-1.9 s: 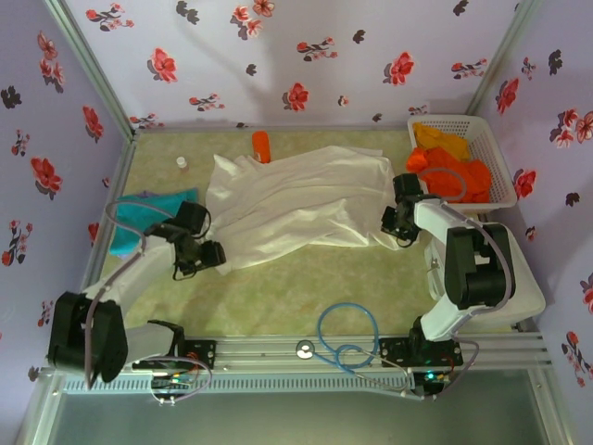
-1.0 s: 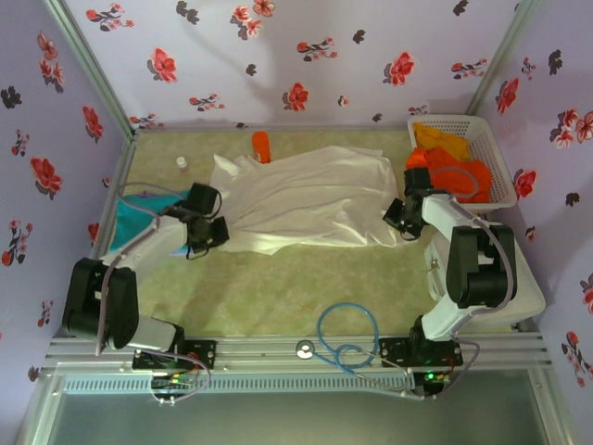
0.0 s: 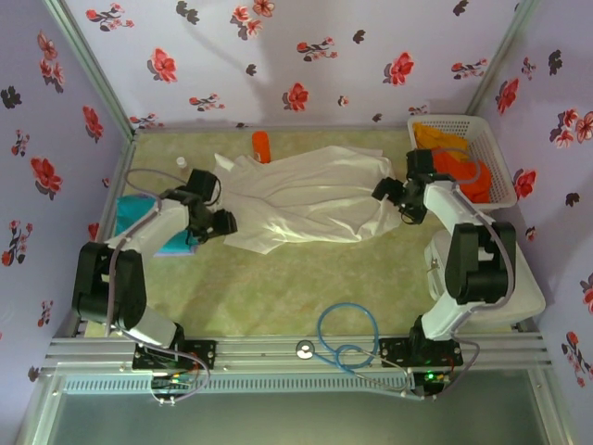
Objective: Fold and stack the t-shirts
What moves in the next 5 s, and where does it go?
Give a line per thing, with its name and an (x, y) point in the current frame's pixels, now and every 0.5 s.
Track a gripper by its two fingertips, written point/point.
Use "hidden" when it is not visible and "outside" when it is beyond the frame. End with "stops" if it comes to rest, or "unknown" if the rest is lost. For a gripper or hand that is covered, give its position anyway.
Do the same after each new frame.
white printed t-shirt: (300, 197) (300, 197) (296, 201) (292, 206) stops
robot's left gripper: (215, 234)/(231, 229) (223, 244)/(236, 240) (229, 244)/(229, 244) (222, 272)/(222, 272) (216, 281)/(216, 281) (218, 278)/(218, 278) (220, 276)/(220, 276) (220, 275)/(220, 275) (219, 275)/(219, 275) (216, 274)/(216, 274) (214, 274)/(214, 274)
robot's right gripper: (380, 197)/(406, 213) (385, 213)/(406, 226) (401, 212)/(417, 223) (401, 219)/(415, 228) (400, 216)/(412, 224) (395, 208)/(406, 215) (396, 212)/(406, 217) (393, 214)/(401, 217) (386, 226)/(395, 229) (391, 228)/(391, 228) (387, 255)/(388, 256)

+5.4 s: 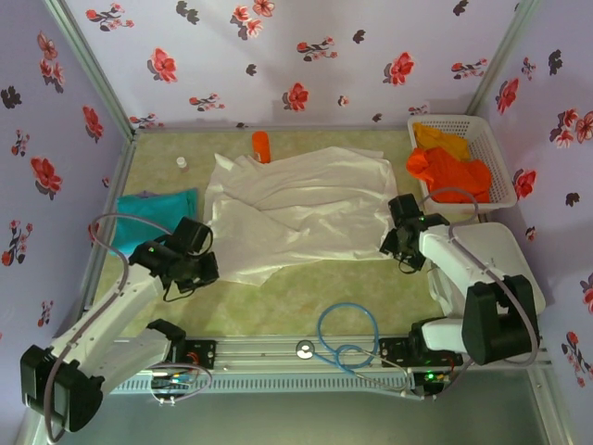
white printed t-shirt: (295, 211) (290, 221) (288, 224) (289, 224) (289, 224) (291, 225) (296, 223) (298, 212) (292, 190) (292, 164) (291, 184)
robot's left gripper: (210, 276)/(210, 276) (197, 295)/(197, 295) (190, 307)/(205, 298) (192, 313)/(207, 303) (205, 305)/(218, 296) (211, 302)/(211, 302) (211, 282)/(211, 282) (208, 255)/(208, 255) (195, 172)/(195, 172) (175, 101)/(175, 101) (124, 123)/(124, 123)
robot's right gripper: (391, 251)/(411, 260) (394, 249)/(415, 260) (392, 250)/(407, 258) (402, 255)/(402, 255) (407, 252)/(408, 253) (408, 252)/(408, 252) (418, 245)/(418, 245) (419, 234)/(419, 234) (422, 169)/(422, 169) (445, 109)/(445, 109) (493, 114)/(493, 114)

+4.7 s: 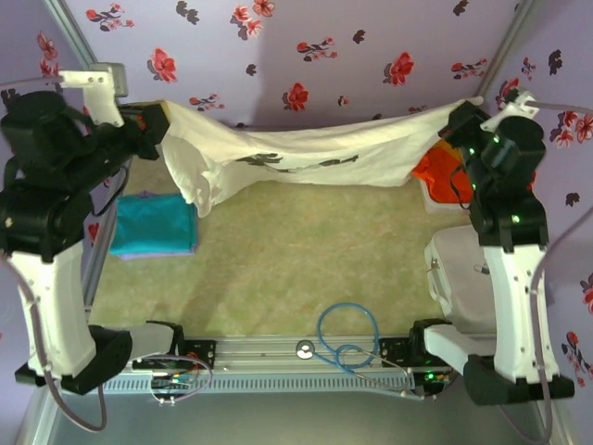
white printed t-shirt: (294, 154) (294, 208) (300, 247) (303, 254) (307, 242) (306, 244) (305, 251) (305, 257) stops
robot's left gripper: (163, 104)/(163, 104) (101, 132)/(101, 132) (148, 111)/(148, 111) (194, 153)/(194, 153) (211, 137)/(211, 137) (213, 148)/(213, 148) (214, 168)/(214, 168) (215, 192)/(215, 192) (215, 204)/(215, 204) (208, 234)/(212, 231) (202, 199)/(211, 193)
robot's right gripper: (464, 104)/(464, 104) (506, 128)/(506, 128) (465, 133)/(465, 133) (403, 176)/(403, 176) (410, 162)/(410, 162) (405, 171)/(405, 171) (406, 189)/(406, 189) (407, 202)/(407, 202) (406, 211)/(406, 211) (401, 212)/(410, 218) (389, 195)/(407, 205)

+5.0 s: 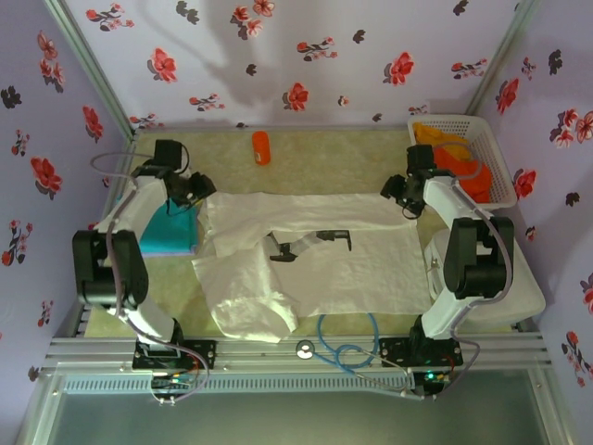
white printed t-shirt: (305, 259) (305, 259) (305, 259) (305, 259) (305, 259) (305, 241) (305, 230) stops
robot's left gripper: (202, 198)/(211, 192) (223, 202)/(231, 197) (210, 206)/(216, 202) (219, 191)/(227, 187) (232, 220)/(240, 216) (233, 203)/(240, 199) (234, 191)/(241, 188) (223, 181)/(236, 175) (211, 243)/(226, 236) (225, 301)/(239, 294) (235, 302)/(246, 295)
robot's right gripper: (389, 195)/(407, 205) (378, 197)/(393, 205) (383, 199)/(396, 206) (378, 188)/(396, 198) (363, 207)/(382, 214) (360, 185)/(378, 192) (362, 176)/(379, 183) (359, 170)/(387, 179) (368, 201)/(397, 214) (379, 219)/(403, 232) (390, 243)/(412, 256)

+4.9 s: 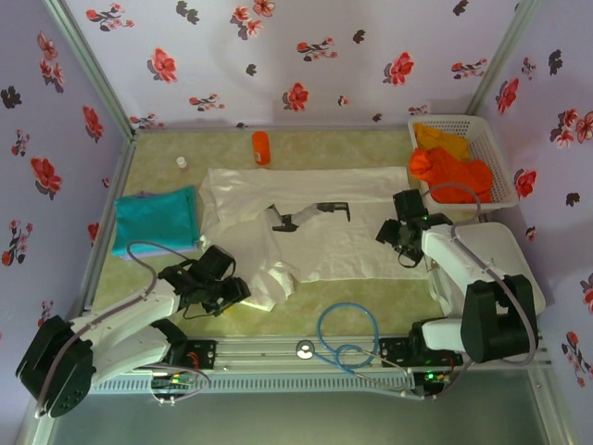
white printed t-shirt: (305, 230) (305, 230) (304, 231) (304, 232) (304, 232) (304, 232) (304, 232) (304, 232) (305, 228) (306, 210) (306, 207)
robot's left gripper: (232, 304)/(246, 296) (236, 300)/(240, 297) (225, 292)/(225, 292) (217, 297)/(223, 295) (214, 305)/(228, 300) (225, 297)/(227, 297) (225, 294)/(228, 292) (227, 292)/(227, 292) (229, 272)/(229, 272) (220, 236)/(220, 236) (223, 213)/(223, 213)
robot's right gripper: (387, 238)/(409, 250) (395, 251)/(417, 263) (397, 257)/(417, 269) (399, 263)/(416, 272) (401, 262)/(415, 270) (408, 263)/(408, 263) (390, 264)/(409, 273) (392, 272)/(401, 276) (393, 253)/(393, 253) (393, 218)/(393, 218) (385, 207)/(397, 210)

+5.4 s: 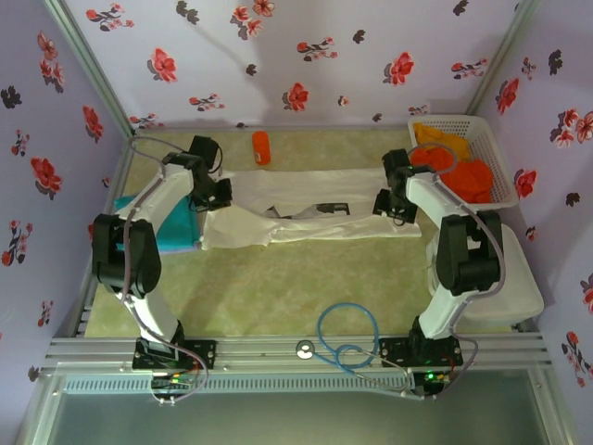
robot's left gripper: (225, 206)/(225, 206) (213, 220)/(225, 216) (219, 232)/(231, 225) (215, 234)/(229, 227) (215, 233)/(226, 227) (221, 228)/(222, 227) (221, 227)/(221, 227) (219, 216)/(219, 216) (218, 200)/(218, 200) (222, 191)/(222, 191) (227, 188)/(227, 188)
robot's right gripper: (382, 213)/(402, 218) (378, 222)/(403, 229) (380, 224)/(404, 231) (390, 225)/(408, 232) (390, 224)/(404, 230) (392, 225)/(404, 229) (396, 228)/(401, 229) (409, 213)/(409, 213) (410, 204)/(415, 206) (394, 204)/(417, 212) (386, 198)/(415, 207)

